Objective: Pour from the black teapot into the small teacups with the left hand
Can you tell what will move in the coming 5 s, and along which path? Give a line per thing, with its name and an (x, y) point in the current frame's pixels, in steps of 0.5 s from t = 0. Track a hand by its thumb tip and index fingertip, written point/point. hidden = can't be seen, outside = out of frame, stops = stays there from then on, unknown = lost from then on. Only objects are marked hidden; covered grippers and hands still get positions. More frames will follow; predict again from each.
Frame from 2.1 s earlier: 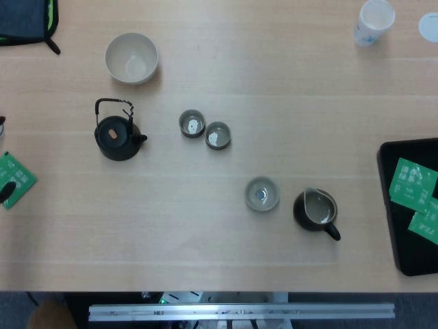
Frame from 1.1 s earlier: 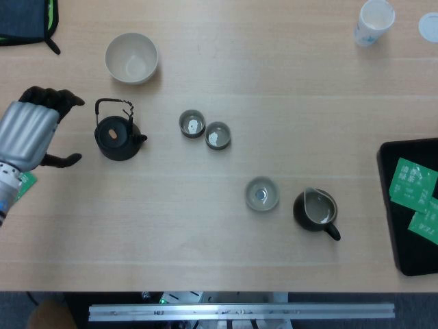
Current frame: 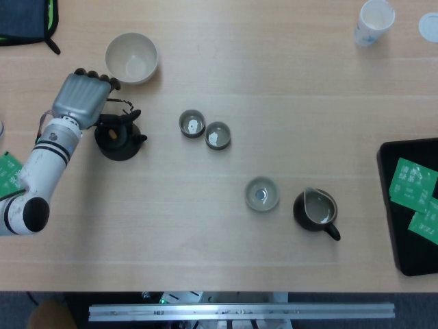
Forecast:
black teapot: (118, 134) (119, 136) (120, 139) (121, 141) (119, 145) (114, 151) (111, 155) (109, 160) (108, 163) (107, 163) (106, 149)
left robot hand: (140, 112)/(118, 88) (147, 118)/(122, 101) (154, 125)/(127, 111) (158, 135)/(132, 122) (157, 142)/(129, 129) (155, 145)/(126, 133) (150, 148)/(121, 136) (148, 149)/(118, 138) (147, 150)/(116, 139) (145, 151)/(114, 140) (142, 145)/(109, 134)

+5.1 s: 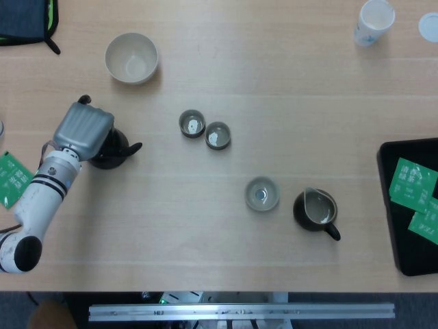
black teapot: (106, 145) (95, 141) (91, 131) (85, 125) (81, 120) (83, 119) (101, 119) (120, 114) (135, 110) (147, 108) (153, 106)
left robot hand: (142, 144)/(108, 133) (134, 126)/(101, 121) (126, 112)/(93, 111) (112, 105)/(86, 104) (97, 89)/(81, 100) (94, 90)/(84, 100) (116, 94)/(105, 101) (141, 94)/(130, 99) (159, 95)/(148, 98) (175, 97)/(162, 100) (185, 98)/(171, 102)

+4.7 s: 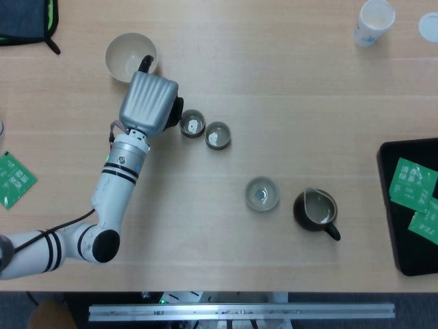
black teapot: (151, 108) (155, 106) (155, 104) (152, 102) (151, 103) (154, 105) (149, 103) (113, 123) (112, 137) (117, 143) (117, 143)
left robot hand: (181, 98)/(168, 101) (188, 97)/(174, 102) (190, 97)/(176, 101) (188, 95)/(174, 100) (187, 95)/(172, 100) (184, 93)/(171, 98) (170, 84)/(159, 90) (128, 104)/(116, 110) (127, 122)/(116, 127) (134, 130)/(121, 134) (129, 130)/(118, 134)

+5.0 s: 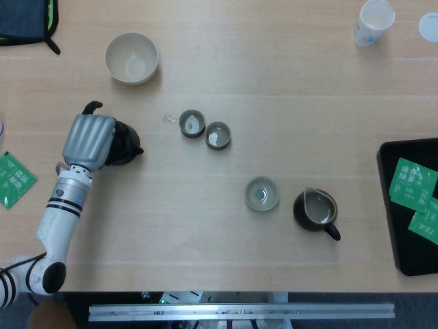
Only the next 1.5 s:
left robot hand: (129, 130)/(118, 134) (131, 123)/(127, 117) (100, 120)/(102, 105) (51, 123)/(57, 103)

